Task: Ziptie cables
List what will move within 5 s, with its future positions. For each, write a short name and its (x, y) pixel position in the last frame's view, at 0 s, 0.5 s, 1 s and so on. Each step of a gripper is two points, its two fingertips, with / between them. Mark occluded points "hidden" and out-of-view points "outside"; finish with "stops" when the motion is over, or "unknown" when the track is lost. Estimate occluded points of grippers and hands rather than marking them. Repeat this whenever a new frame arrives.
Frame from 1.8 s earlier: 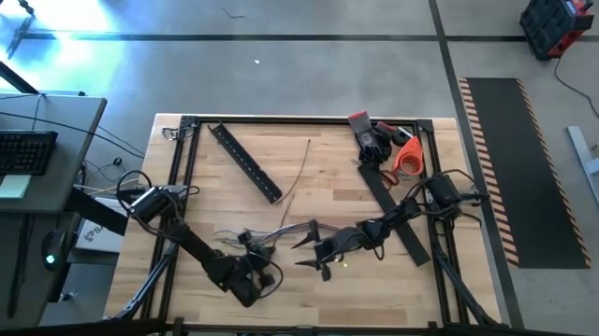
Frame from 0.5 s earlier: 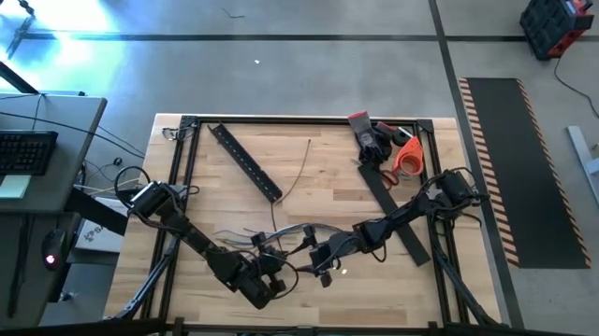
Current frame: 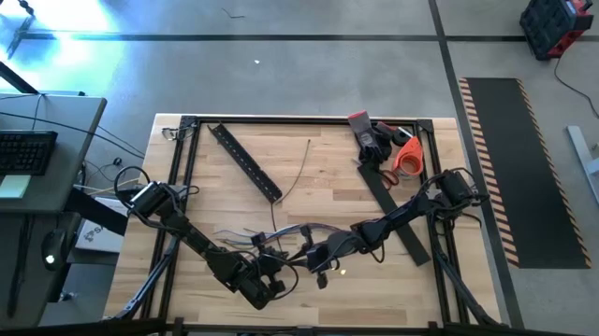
robot's left gripper: (289, 253)/(289, 253) (287, 257)/(287, 257) (287, 257)/(287, 257) (287, 257)/(287, 257) (287, 257)/(287, 257) (288, 259)/(288, 259) (287, 262)/(287, 262) (292, 263)/(292, 263) (283, 261)/(283, 262) stops
robot's right gripper: (286, 264)/(286, 263) (284, 264)/(284, 264) (285, 267)/(285, 267) (283, 266)/(283, 266) (279, 266)/(279, 266) (280, 260)/(280, 260) (283, 270)/(281, 267) (280, 266)/(279, 262) (277, 260)/(277, 260) (278, 262)/(277, 260) (275, 242)/(276, 228)

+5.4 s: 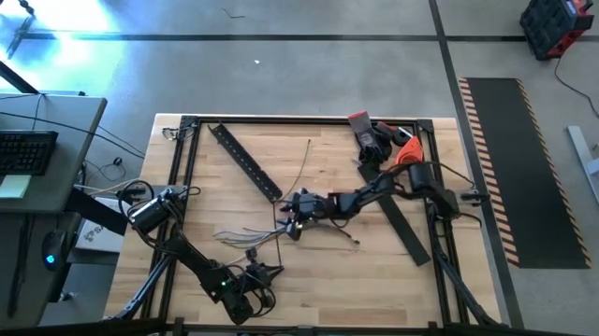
black zip tie: (276, 234) (276, 234) (276, 235) (277, 236) (277, 238) (277, 243) (278, 247) (277, 245) stops
robot's right gripper: (276, 220)/(280, 211) (273, 214)/(276, 205) (272, 215)/(274, 208) (273, 213)/(273, 213) (274, 217)/(274, 217) (278, 235)/(278, 235) (281, 245)/(281, 245) (278, 249)/(278, 249) (276, 230)/(276, 229) (275, 227)/(278, 215) (272, 232)/(272, 223)

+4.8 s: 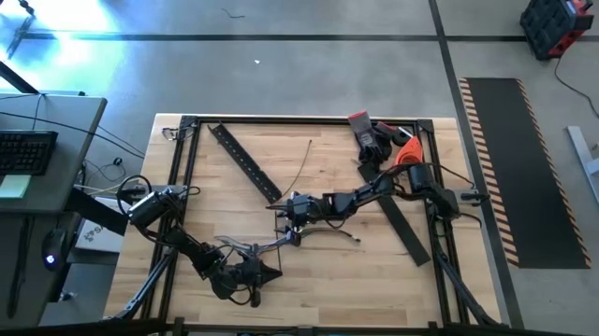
black zip tie: (277, 242) (279, 246) (280, 255) (281, 262) (282, 264) (281, 265) (280, 266) stops
bundle of grey cables: (284, 241) (284, 241) (284, 244) (285, 249) stops
robot's right gripper: (274, 230)/(276, 218) (272, 228)/(272, 227) (269, 239)/(269, 239) (271, 252)/(271, 252) (274, 252)/(274, 252) (273, 255)/(273, 255) (273, 256)/(273, 256) (274, 260)/(274, 260) (275, 257)/(275, 257) (275, 263)/(275, 263) (276, 264)/(276, 264)

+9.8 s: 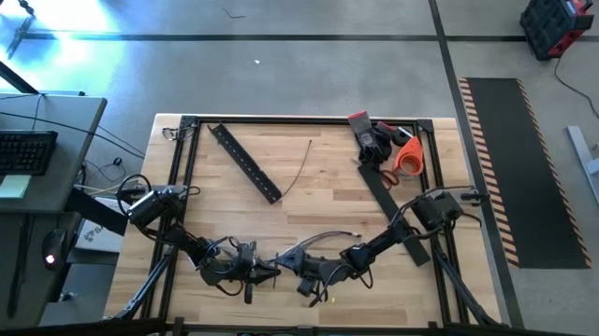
black zip tie: (276, 267) (278, 267) (280, 261) (282, 255) stops
robot's left gripper: (281, 271)/(281, 271) (283, 268)/(283, 268) (280, 263)/(280, 263) (285, 251)/(285, 251) stops
robot's right gripper: (276, 263)/(276, 263) (276, 264)/(276, 264) (286, 257)/(283, 247) (295, 270)/(296, 256) (283, 267)/(286, 257) (282, 271)/(286, 256) (284, 261)/(288, 250) (285, 259)/(287, 252) (283, 259)/(286, 249) (284, 257)/(287, 248) (283, 259)/(284, 257)

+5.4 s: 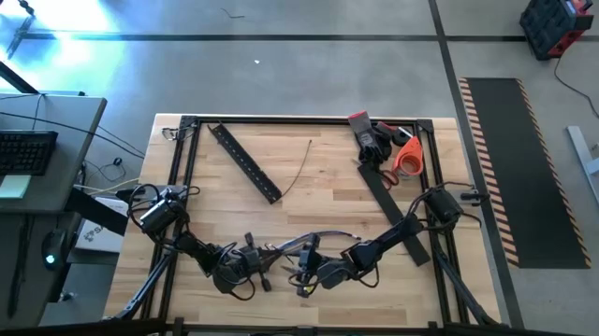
black zip tie: (280, 252) (280, 252) (279, 251) (278, 253) (279, 257) (280, 261) (281, 263) stops
robot's left gripper: (284, 251)/(284, 251) (284, 250)/(284, 250) (283, 251)/(284, 253) (278, 255)/(280, 261) (281, 266)/(283, 271) (290, 260)/(290, 272) (288, 261)/(287, 269) (288, 265)/(288, 265) (284, 265)/(284, 265) stops
robot's right gripper: (281, 266)/(284, 254) (284, 256)/(287, 248) (285, 253)/(285, 253) (283, 248)/(283, 248) (285, 256)/(285, 256) (287, 263)/(287, 263) (288, 266)/(288, 266) (290, 266)/(290, 266) (297, 268)/(297, 268) (301, 279)/(301, 279) (283, 271)/(284, 260)

